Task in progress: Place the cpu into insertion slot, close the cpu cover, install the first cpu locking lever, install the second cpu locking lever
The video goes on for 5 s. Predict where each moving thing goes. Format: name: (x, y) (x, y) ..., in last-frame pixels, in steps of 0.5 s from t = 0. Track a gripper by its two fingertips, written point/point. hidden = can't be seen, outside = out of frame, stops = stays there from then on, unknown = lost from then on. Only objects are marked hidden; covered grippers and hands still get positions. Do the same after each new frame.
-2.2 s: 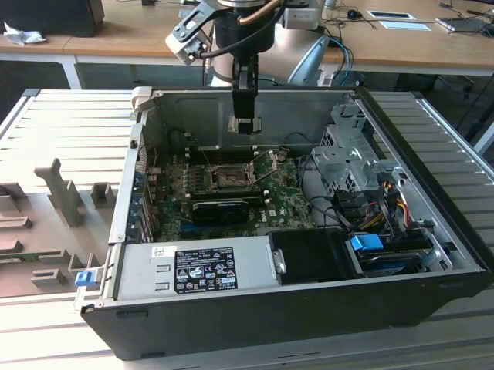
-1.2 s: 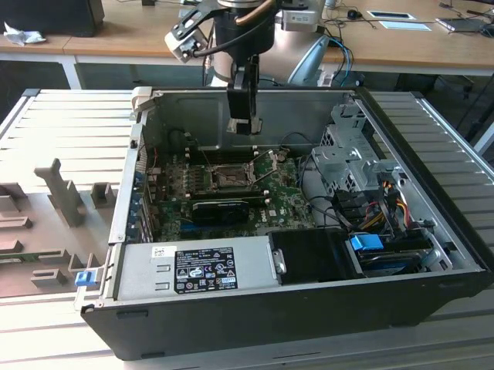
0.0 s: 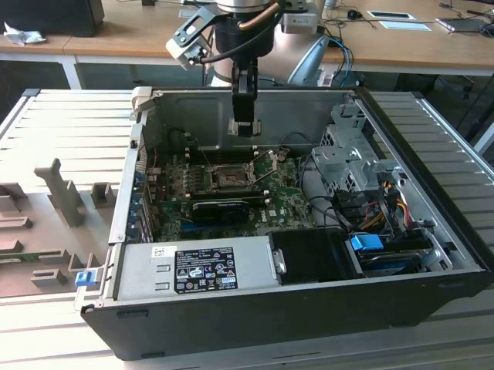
silver CPU chip: (245, 126) (245, 127) (244, 129) (244, 132) (243, 135) (242, 138) (242, 139) (241, 142) (239, 146) (238, 149) (238, 151)
gripper: (246, 142)/(247, 125) (247, 142)/(246, 125) (247, 145)/(245, 127) (246, 149)/(243, 132) (246, 152)/(243, 135) (246, 153)/(243, 136) (246, 155)/(242, 138) (245, 157)/(242, 139) (242, 160)/(239, 143) (242, 166)/(238, 148) (242, 167)/(238, 150)

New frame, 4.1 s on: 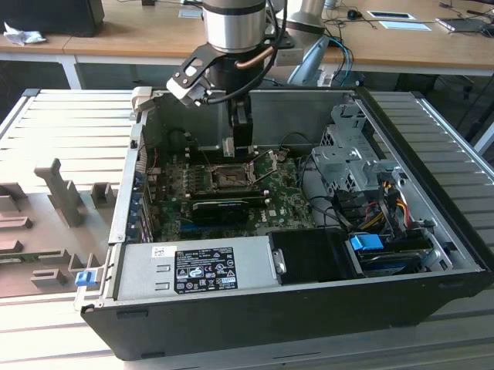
silver CPU chip: (239, 146) (238, 149) (238, 152) (238, 155) (237, 158) (237, 161) (237, 163) (237, 165) stops
gripper: (242, 162)/(239, 145) (242, 166)/(238, 149) (242, 168)/(238, 150) (241, 171)/(238, 154) (241, 172)/(237, 155) (240, 176)/(237, 159) (240, 179)/(237, 162) stops

